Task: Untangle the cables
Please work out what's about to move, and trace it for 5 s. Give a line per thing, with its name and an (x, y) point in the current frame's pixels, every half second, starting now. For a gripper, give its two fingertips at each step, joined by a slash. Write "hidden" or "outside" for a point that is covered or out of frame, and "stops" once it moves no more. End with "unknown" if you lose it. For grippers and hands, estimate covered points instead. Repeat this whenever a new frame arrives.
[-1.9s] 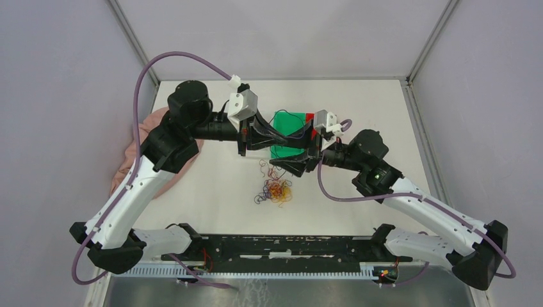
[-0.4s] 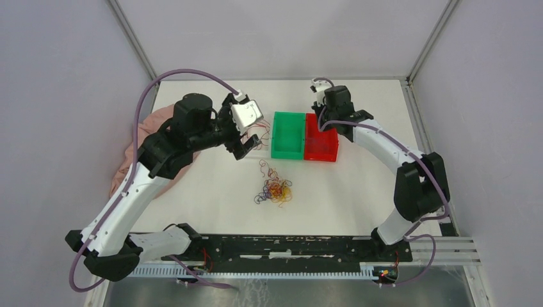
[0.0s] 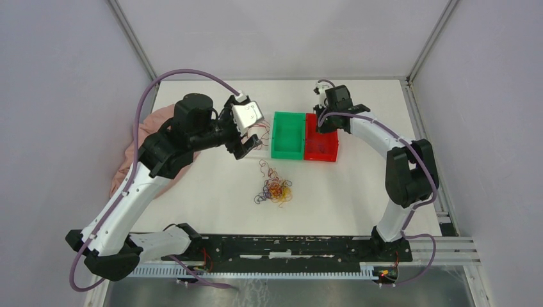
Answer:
long red cable: (271, 176) (271, 176) (271, 176) (271, 176) (271, 176) (271, 176) (271, 176) (271, 176) (266, 169) (255, 156) (245, 153)
coiled red cable: (275, 187) (275, 187) (275, 187) (275, 187) (275, 187) (275, 187) (275, 187) (275, 187) (275, 187) (258, 170) (250, 178)
robot's left gripper: (250, 118)/(262, 141) (252, 121)/(262, 143) (253, 122)/(262, 143) (254, 123)/(262, 143) (253, 120)/(264, 146) (235, 117)/(249, 139) (219, 126)/(234, 142) (217, 125)/(232, 141) (219, 127)/(233, 144) (229, 133)/(240, 153) (242, 142)/(249, 163)
robot's right gripper: (317, 130)/(317, 130) (316, 131)/(316, 131) (316, 138)/(316, 138) (319, 117)/(321, 117) (317, 126)/(325, 124) (304, 111)/(325, 109) (265, 165)/(277, 158) (263, 166)/(272, 160) (261, 157)/(261, 157) (250, 135)/(250, 135) (236, 133)/(236, 133)

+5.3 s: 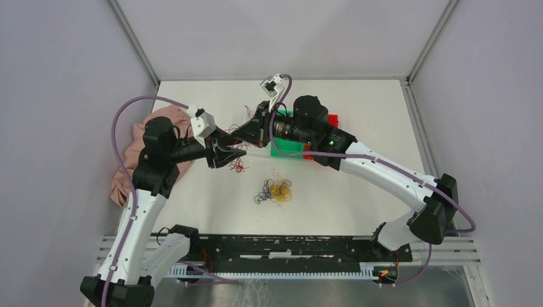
long red cable: (237, 149) (235, 155) (232, 155) (232, 142) (230, 128) (226, 114) (235, 118) (239, 117) (253, 114) (257, 124) (257, 129)
coiled red cable: (238, 165) (238, 169) (234, 185) (236, 176) (231, 174) (219, 181) (201, 197) (191, 204) stops
robot's left gripper: (243, 141)/(246, 151) (244, 144)/(244, 144) (245, 130)/(245, 130) (245, 125)/(245, 125) (243, 119)/(243, 119) (240, 101)/(240, 101) (233, 74)/(233, 74) (244, 94)/(244, 94) (257, 96)/(257, 96) (262, 104)/(264, 107) (255, 111)/(261, 123)
robot's right gripper: (232, 133)/(232, 133) (241, 140)/(251, 127) (255, 161)/(262, 144) (220, 162)/(227, 146) (213, 157)/(215, 153) (219, 171)/(221, 168) (231, 183)/(234, 180) (280, 144)/(290, 142) (312, 142)/(323, 143) (315, 144)/(325, 145) (318, 143)/(328, 144)

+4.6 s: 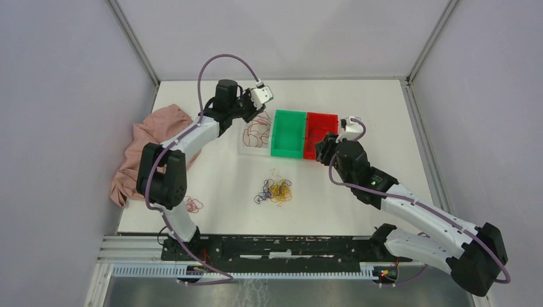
coiled red cable: (191, 204) (191, 204) (191, 204) (191, 204) (214, 178) (243, 145) (260, 126) stops
robot's left gripper: (260, 105)/(264, 111) (250, 110)/(257, 125) (203, 166)/(204, 182) (195, 197)/(192, 211) (199, 178)/(199, 180) (241, 143)/(241, 145) (260, 106)/(262, 119) (254, 95)/(260, 117) (233, 110)/(246, 129) (230, 128)/(243, 147) (229, 132)/(241, 152)
robot's right gripper: (316, 143)/(326, 144) (316, 144)/(327, 144) (307, 148)/(318, 148) (307, 149)/(318, 148) (311, 159)/(318, 159) (319, 185)/(325, 183) (325, 185)/(332, 184) (321, 179)/(329, 178) (280, 170)/(288, 169) (273, 174)/(279, 171) (277, 171)/(277, 171)

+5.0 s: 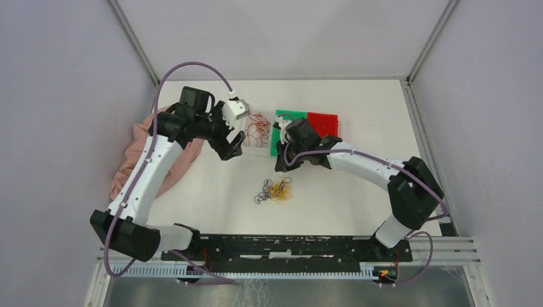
long yellow cable: (280, 187) (273, 169) (250, 136) (244, 131) (237, 126) (230, 118) (218, 101) (211, 92) (202, 82) (224, 104) (222, 105)
coiled yellow cable: (281, 193) (276, 178) (261, 175) (259, 181) (257, 187) (255, 191) (258, 186) (266, 188) (266, 196) stops
small yellow cable: (278, 194) (274, 182) (261, 181) (258, 186) (256, 191) (254, 194) (252, 189) hidden (250, 197) stops
purple cable: (265, 193) (266, 189) (262, 197) (264, 194) (266, 191) (264, 186) (254, 173) (254, 170) (255, 174) stops
purple cable: (281, 185) (266, 176) (254, 176) (254, 180) (254, 183) (252, 187) (251, 187) (254, 182) (239, 194) stops
robot's left gripper: (229, 133)/(242, 153) (242, 146)/(251, 171) (256, 142)/(261, 164) (262, 150)/(262, 150) (260, 135)/(260, 135) (260, 122)/(260, 122) (255, 92)/(255, 92) (236, 56)/(236, 56) (233, 38)/(233, 38) (255, 74)/(255, 74) (253, 83)/(253, 83)
robot's right gripper: (276, 169)/(276, 169) (261, 134)/(261, 134) (240, 114)/(240, 114) (240, 125)/(246, 120) (265, 160)/(274, 142) (233, 169)/(241, 154) (241, 178)/(249, 170) (254, 186)/(265, 180) (263, 180)/(277, 171) (254, 142)/(270, 123) (232, 140)/(240, 129)

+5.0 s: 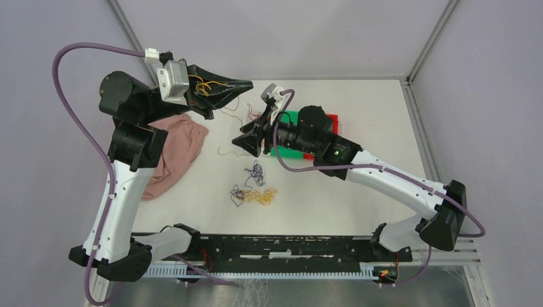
long yellow cable: (221, 105) (228, 107) (274, 118) (285, 123) (291, 130) (290, 125) (290, 125) (290, 131) stops
robot's left gripper: (253, 83)/(253, 83) (254, 94)/(254, 94) (277, 128)/(279, 143) (257, 129)/(261, 157) (242, 129)/(248, 158) (238, 130)/(245, 159) (238, 131)/(245, 160) (238, 131)/(245, 159) (234, 131)/(242, 159) (233, 132)/(241, 160) (233, 140)/(240, 166)
robot's right gripper: (233, 139)/(240, 128) (251, 113)/(251, 113) (276, 94)/(276, 94) (294, 93)/(294, 93) (295, 107)/(295, 107) (294, 104)/(294, 104) (294, 97)/(294, 97) (289, 124)/(289, 124) (285, 123)/(295, 119) (284, 120)/(295, 116) (267, 189)/(275, 181)

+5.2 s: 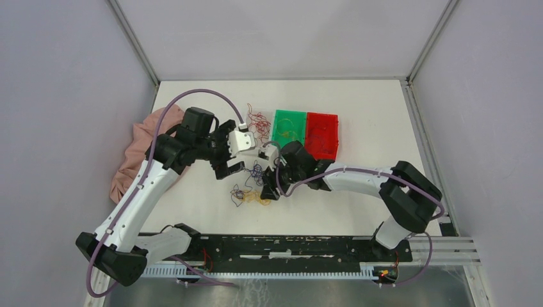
coiled yellow cable: (266, 197) (268, 193) (269, 189) (261, 177) (253, 165) (252, 162) (255, 164) (258, 167) (258, 167) (256, 163) (252, 159)
robot's left gripper: (234, 144)/(240, 170) (233, 143)/(239, 169) (238, 144)/(244, 172) (252, 152)/(255, 170) (253, 162)/(253, 162) (257, 165)/(257, 165) (258, 162)/(258, 162) (259, 169)/(259, 169) (259, 169)/(259, 169) (259, 169)/(259, 169) (258, 165)/(258, 165)
robot's right gripper: (261, 197)/(266, 188) (260, 193)/(260, 192) (262, 177)/(262, 177) (248, 159)/(248, 159) (250, 160)/(255, 153) (259, 162)/(265, 151) (257, 157)/(264, 146) (276, 163)/(282, 145) (260, 162)/(267, 146) (257, 158)/(263, 142) (248, 154)/(254, 136)

